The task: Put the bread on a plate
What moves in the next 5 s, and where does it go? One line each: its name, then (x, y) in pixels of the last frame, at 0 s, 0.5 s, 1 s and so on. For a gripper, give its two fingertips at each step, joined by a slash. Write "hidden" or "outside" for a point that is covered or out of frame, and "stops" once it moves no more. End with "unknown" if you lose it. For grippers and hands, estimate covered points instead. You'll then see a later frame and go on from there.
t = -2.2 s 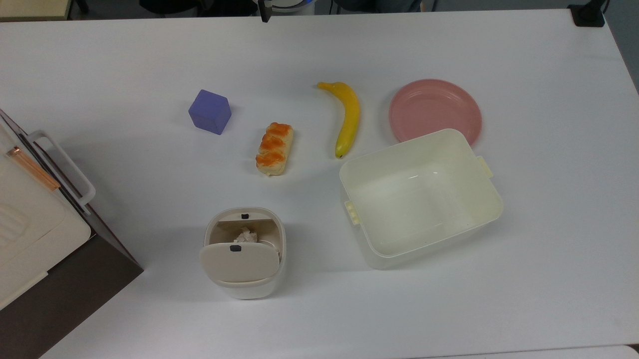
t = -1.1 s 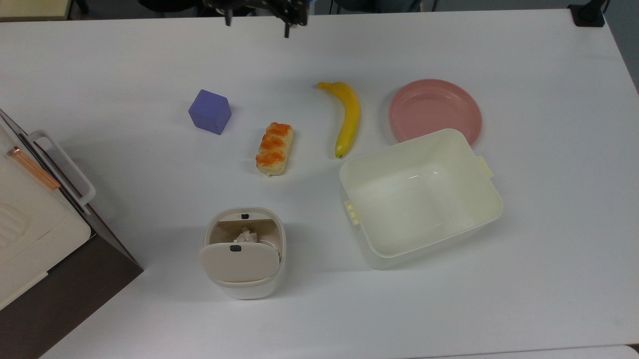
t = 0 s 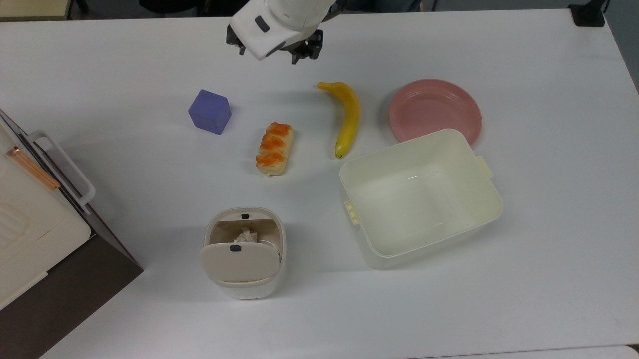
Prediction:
golden bread roll: (275, 149) (275, 149) (275, 149) (275, 149) (275, 149) (274, 149) (274, 149) (295, 135) (356, 114) (407, 107) (424, 106)
gripper: (243, 48)/(291, 57) (233, 58)/(280, 65) (227, 67)/(272, 74) (228, 97)/(272, 98) (243, 134)/(285, 134) (253, 147)/(291, 145) (266, 148)/(276, 148) (281, 138)/(288, 138) (368, 104)/(373, 104) (408, 105)/(412, 105) (425, 105)/(429, 105)

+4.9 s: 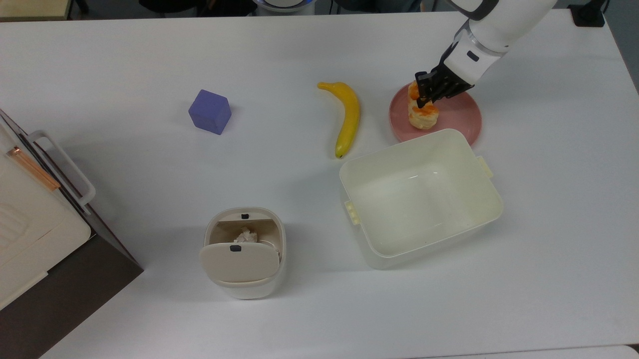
golden bread roll: (422, 105) (430, 110) stops
gripper: (422, 103)/(427, 103) (429, 108)/(435, 108) (416, 106)/(450, 108) (410, 111)/(452, 118) (321, 60)/(375, 72) (211, 4)/(264, 23) outside/(204, 5) outside/(209, 2) outside outside outside

